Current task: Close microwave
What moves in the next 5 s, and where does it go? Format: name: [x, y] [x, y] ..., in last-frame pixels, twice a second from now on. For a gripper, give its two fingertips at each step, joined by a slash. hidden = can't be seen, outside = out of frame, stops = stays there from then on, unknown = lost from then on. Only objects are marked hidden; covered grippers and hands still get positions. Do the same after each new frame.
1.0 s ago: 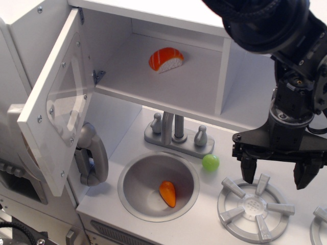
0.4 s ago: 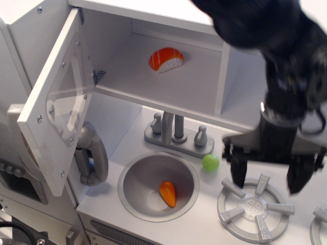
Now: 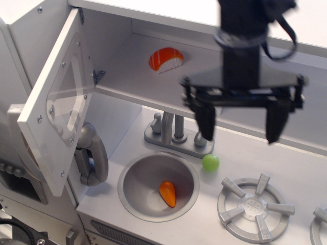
white microwave door: [61, 99] [61, 99] [61, 99] [65, 100] [72, 101] [109, 94] [115, 92] [121, 90] [138, 81] [148, 71] [152, 64]
black robot gripper: [208, 140]/[272, 143] [109, 94]/[170, 95] [35, 81]/[84, 77] [30, 90]/[81, 89] [43, 108]/[99, 114] [104, 106]/[157, 101] [88, 153]/[141, 159] [76, 142]/[125, 149] [103, 113]/[149, 114] [139, 89]/[184, 84] [154, 73]/[197, 66]

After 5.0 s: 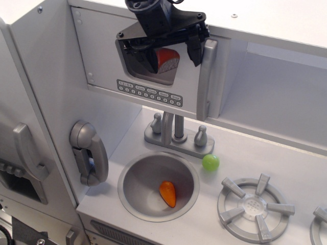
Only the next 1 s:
black robot gripper: [154, 73]/[197, 66] [119, 99]/[163, 97] [84, 126]/[129, 129]

